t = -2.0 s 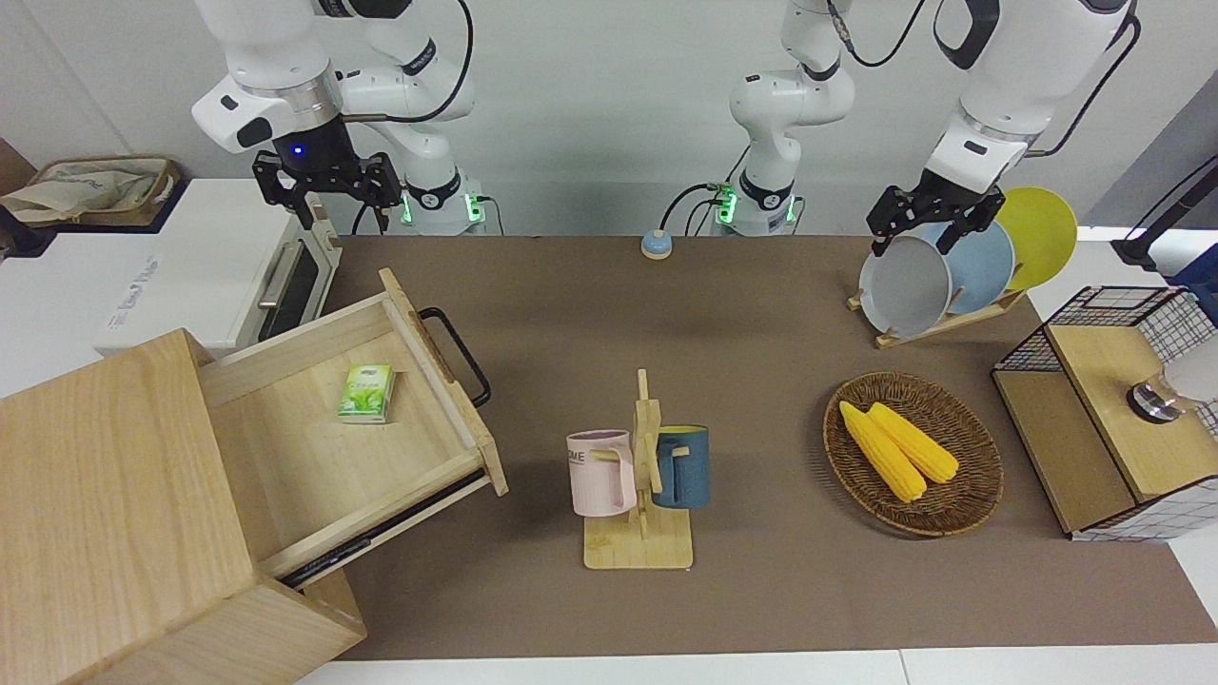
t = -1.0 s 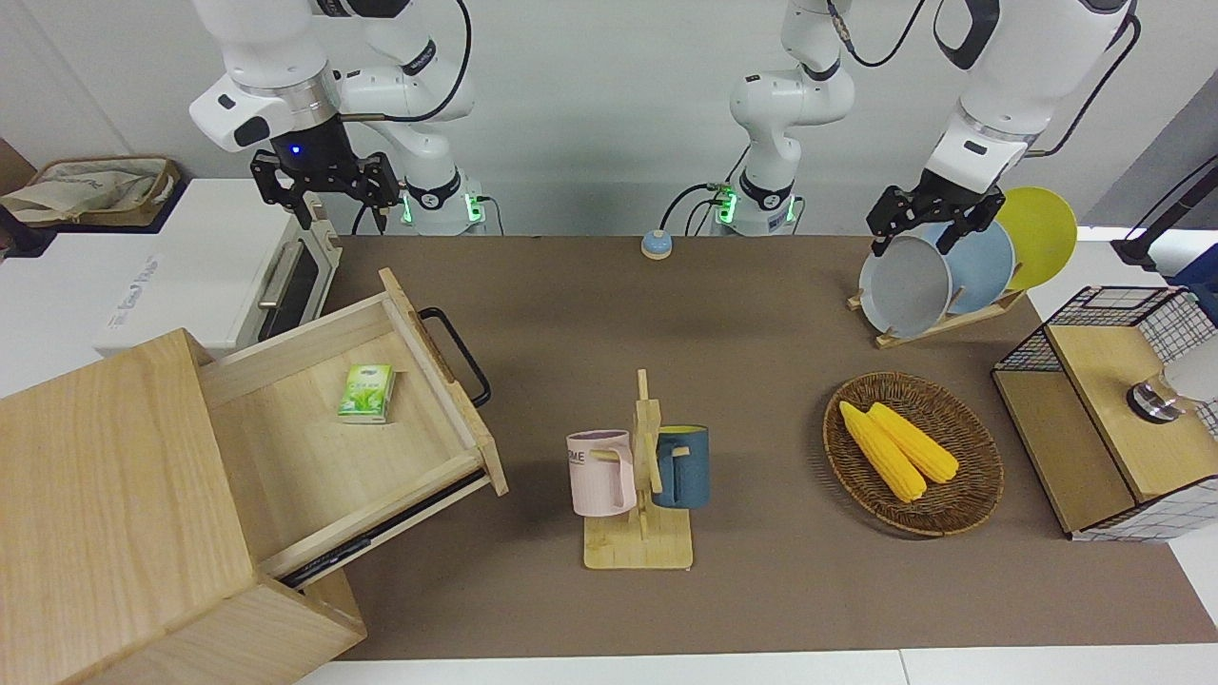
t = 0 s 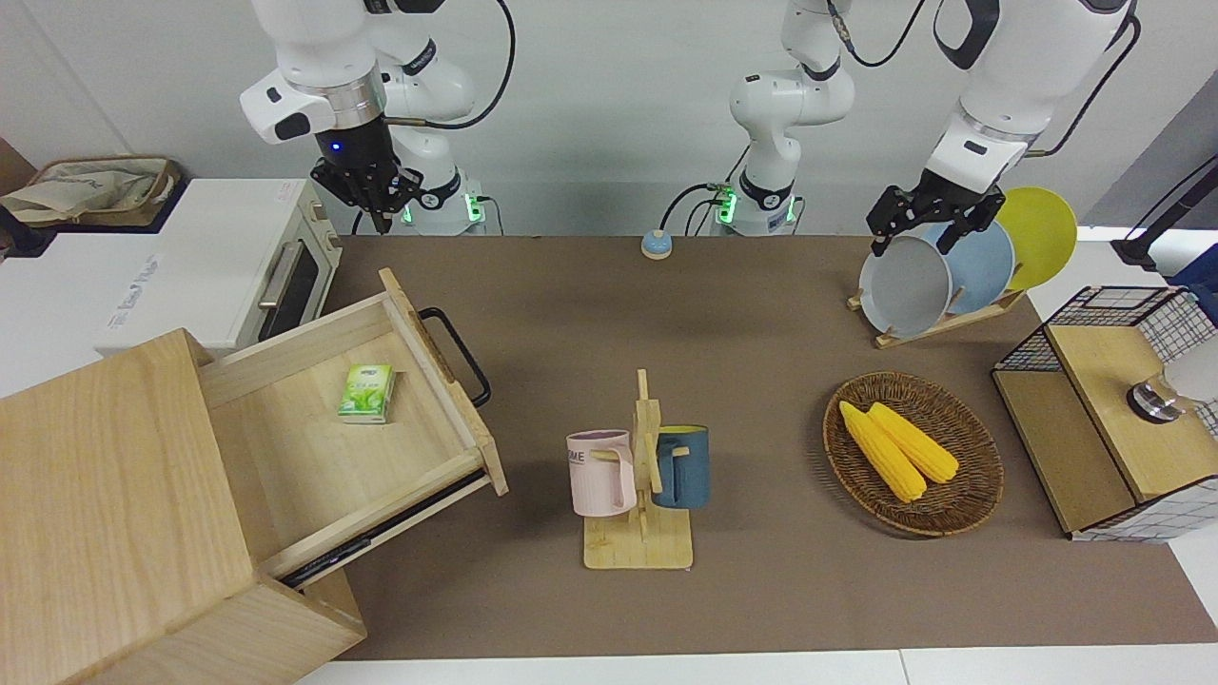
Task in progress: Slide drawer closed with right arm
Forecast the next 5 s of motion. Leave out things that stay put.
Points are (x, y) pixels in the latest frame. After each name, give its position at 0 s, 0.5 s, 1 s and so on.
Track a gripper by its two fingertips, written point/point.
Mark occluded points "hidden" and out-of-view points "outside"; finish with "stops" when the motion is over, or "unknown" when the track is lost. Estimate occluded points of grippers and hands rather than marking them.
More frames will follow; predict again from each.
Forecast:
left gripper: (379, 232)/(386, 232) (420, 227)/(427, 227) (468, 235)/(475, 234) (541, 265)/(549, 263) (549, 279)/(556, 277) (552, 297)/(560, 295) (545, 307)/(552, 305) (496, 337)/(504, 335) (475, 345)/(483, 343) (458, 351)/(466, 349) (441, 357)/(449, 355)

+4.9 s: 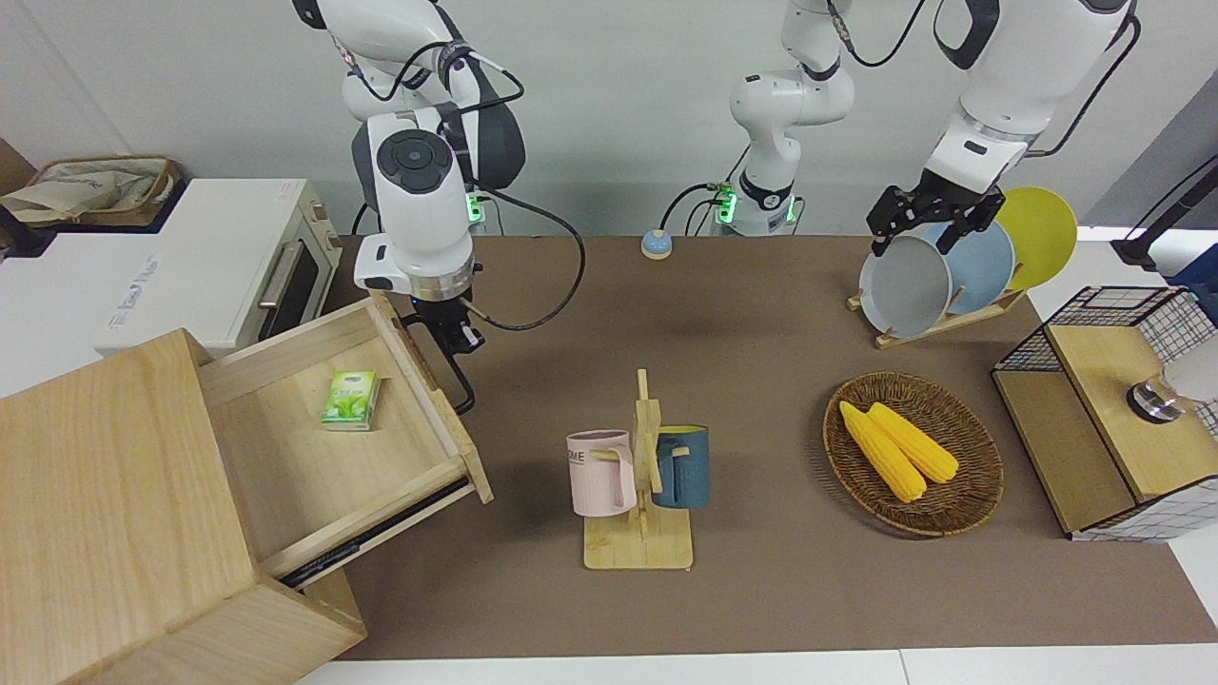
wooden drawer with black handle: (327, 430) (312, 438) (296, 445) (267, 459) (240, 472) (212, 486) (202, 491) (191, 496) (175, 503) (159, 511) (158, 512)
small green packet: (350, 400) (334, 407) (318, 415) (287, 429) (261, 441) (233, 455) (222, 460) (213, 464) hidden hidden hidden
left gripper: (445, 356)/(453, 354) (430, 360)/(437, 358) (414, 364)/(422, 362) (381, 371)/(388, 370) (356, 378)/(363, 376) (326, 386)/(334, 384) (314, 387)/(322, 385) (302, 389)/(309, 387) (287, 392)/(295, 390) (270, 394)/(277, 392) (270, 394)/(278, 392)

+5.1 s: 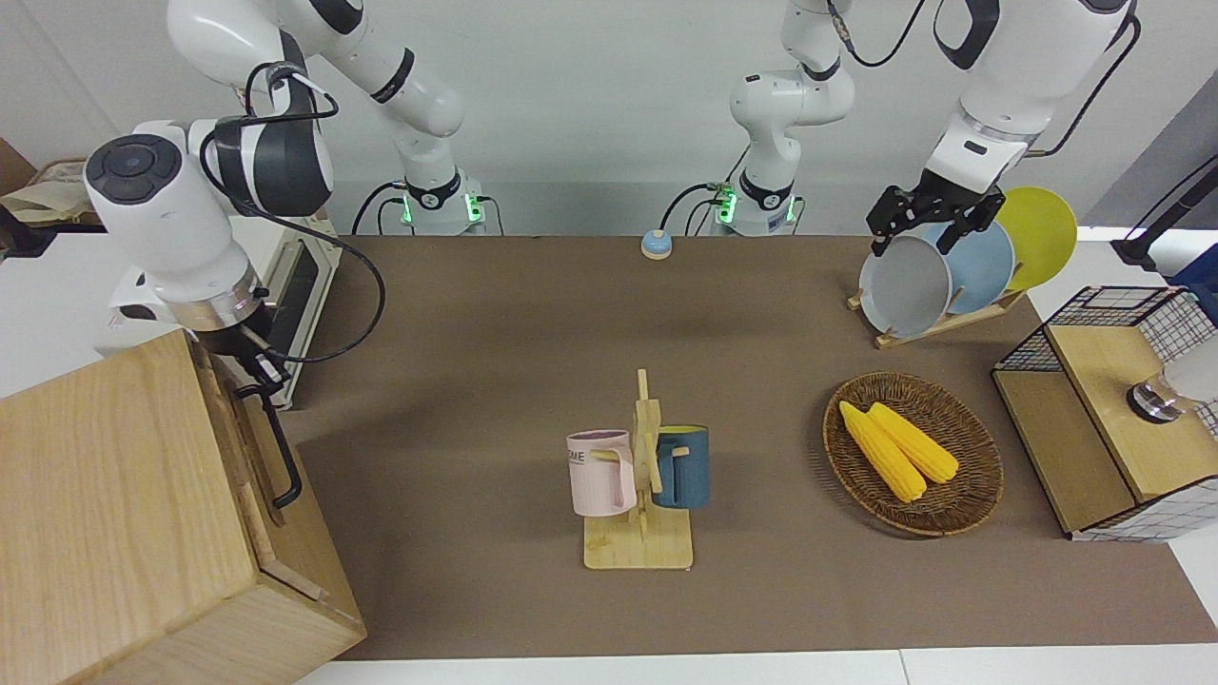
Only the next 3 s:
left gripper: (270, 394)/(278, 392) (288, 391)/(295, 389) (324, 369)/(333, 365) (360, 343)/(373, 338) (336, 317)/(373, 322) (307, 287)/(370, 294) (285, 266)/(365, 268)

